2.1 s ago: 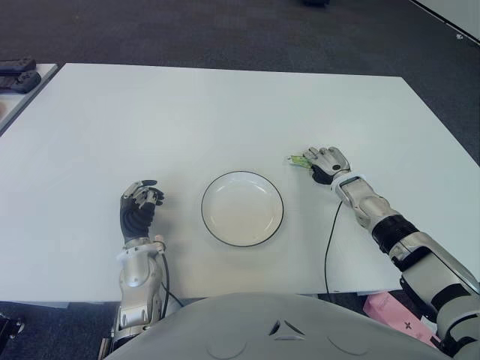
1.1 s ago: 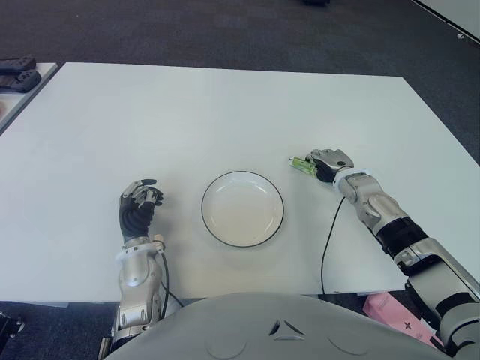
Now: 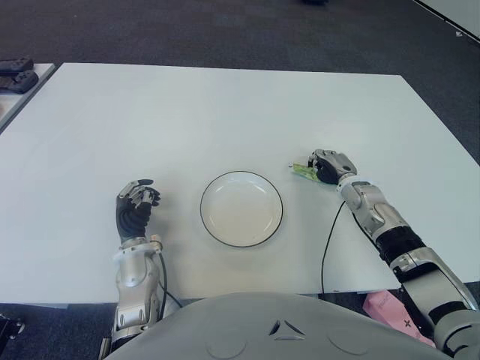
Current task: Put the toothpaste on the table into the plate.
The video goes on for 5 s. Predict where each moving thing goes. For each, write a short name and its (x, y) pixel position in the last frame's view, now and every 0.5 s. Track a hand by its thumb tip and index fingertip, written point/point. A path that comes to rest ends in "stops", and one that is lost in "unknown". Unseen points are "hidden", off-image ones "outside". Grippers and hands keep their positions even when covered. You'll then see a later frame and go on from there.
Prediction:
green toothpaste tube: (319, 177) (318, 178) (318, 178) (318, 178) (320, 182) (321, 184) (322, 187) (323, 193) (325, 200) (328, 200) (331, 195)
left robot hand: (149, 190)/(153, 182) (149, 189)/(153, 181) (149, 189)/(152, 181) (148, 189)/(152, 181) (147, 188)/(151, 180) (146, 189)/(150, 181) (145, 189)/(149, 181) (142, 189)/(146, 180) (138, 190)/(142, 181) (136, 193)/(140, 184) (136, 193)/(140, 184)
right robot hand: (313, 166)/(309, 164) (309, 161)/(306, 156) (305, 157)/(304, 149) (302, 160)/(300, 152) (301, 168)/(298, 160) (301, 176)/(299, 166) (302, 184)/(300, 170) (301, 187)/(300, 171) (301, 184)/(300, 169) (301, 184)/(298, 167) (302, 181)/(297, 164)

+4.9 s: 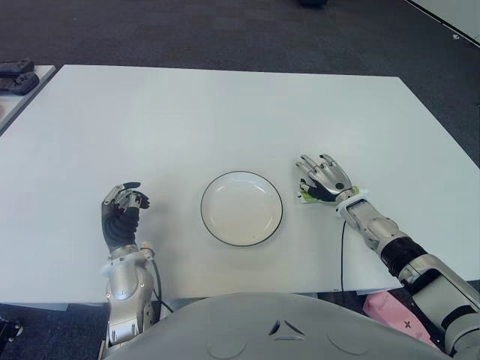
left robot hand: (136, 193)/(140, 184) (137, 195)/(141, 186) (139, 193)/(143, 185) (145, 191)/(149, 182) stops
right robot hand: (301, 181)/(296, 164) (305, 182)/(299, 165) (320, 167)/(313, 144) (324, 147)/(317, 121) (330, 141)/(321, 115) (334, 148)/(323, 125) (337, 165)/(324, 146) (339, 177)/(326, 161) (341, 187)/(327, 169) (342, 196)/(328, 177) (337, 199)/(325, 183)

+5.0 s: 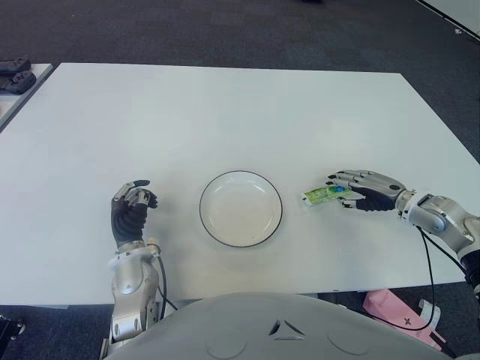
left robot hand: (145, 191)/(149, 182) (144, 192)/(149, 184) (143, 192)/(148, 184) (142, 193)/(147, 185) (140, 195)/(145, 186) (140, 196)/(145, 187) stops
right robot hand: (337, 199)/(325, 183) (335, 204)/(322, 187) (332, 205)/(318, 187) (330, 205)/(316, 186) (329, 204)/(313, 184) (329, 204)/(313, 184) (331, 205)/(316, 186) (330, 205)/(316, 186) (332, 200)/(315, 185) (333, 198)/(316, 185) (335, 197)/(319, 184)

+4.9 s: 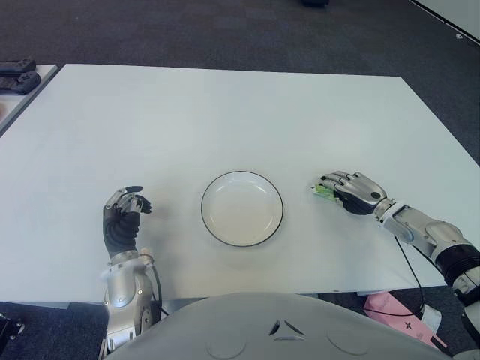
right robot hand: (335, 197)/(319, 184) (335, 197)/(320, 183) (334, 196)/(321, 183) (334, 185)/(324, 175) (336, 169)/(330, 162) (334, 158)/(330, 152) (331, 151)/(326, 144) (334, 158)/(326, 152) (337, 177)/(327, 165) (340, 196)/(327, 177) (338, 204)/(325, 185)

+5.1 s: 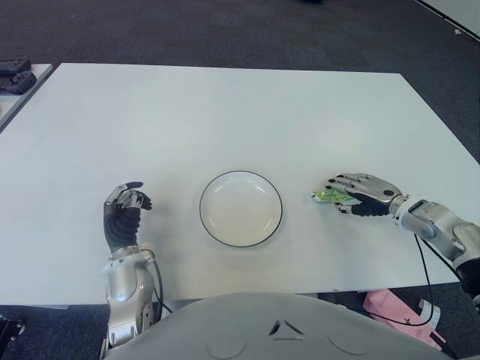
green toothpaste tube: (343, 196) (344, 199) (343, 198) (344, 195) (346, 191) (347, 190) (347, 188) (345, 193) (343, 194) (340, 194) (333, 165)
right robot hand: (337, 205)/(325, 187) (335, 207)/(322, 188) (331, 207)/(320, 187) (330, 205)/(320, 185) (330, 199)/(321, 181) (331, 198)/(321, 181) (331, 197)/(322, 184) (331, 197)/(324, 187) (330, 196)/(323, 186) (325, 196)/(319, 186) (317, 166)/(311, 157)

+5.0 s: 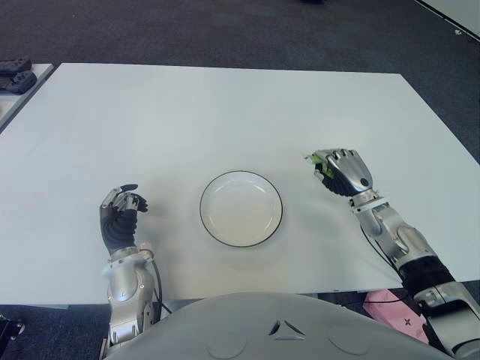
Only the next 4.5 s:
green toothpaste tube: (333, 165) (312, 142) (272, 145) (241, 148) (240, 158) (244, 169) (252, 182) (252, 192) (249, 193) (250, 198)
left robot hand: (133, 195)/(138, 186) (137, 192)/(141, 183) (139, 192)/(144, 183) (142, 191)/(147, 182) (144, 191)/(149, 182) stops
right robot hand: (317, 166)/(311, 157) (297, 144)/(291, 133) (260, 147)/(252, 136) (231, 151)/(220, 141) (231, 162)/(219, 153) (234, 173)/(223, 164) (241, 189)/(226, 168) (245, 210)/(224, 167) (248, 221)/(231, 171) (254, 222)/(240, 169)

